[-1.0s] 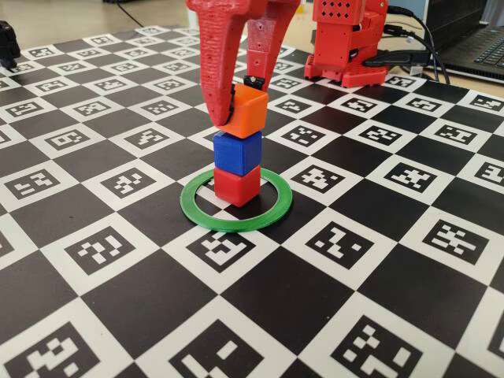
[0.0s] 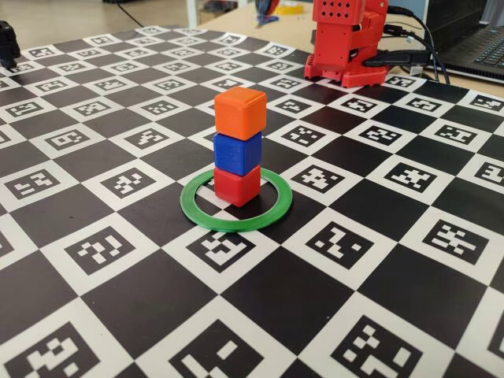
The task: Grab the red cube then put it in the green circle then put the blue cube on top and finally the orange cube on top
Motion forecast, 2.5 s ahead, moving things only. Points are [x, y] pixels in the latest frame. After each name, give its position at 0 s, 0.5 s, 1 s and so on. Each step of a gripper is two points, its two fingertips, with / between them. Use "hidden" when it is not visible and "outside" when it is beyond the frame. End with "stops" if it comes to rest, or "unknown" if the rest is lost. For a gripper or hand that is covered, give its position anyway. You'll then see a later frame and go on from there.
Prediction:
red robot gripper: [261, 14]/[269, 14] outside [247, 10]/[250, 11] [267, 70]/[271, 71] [276, 95]/[281, 96] [277, 96]/[282, 96]

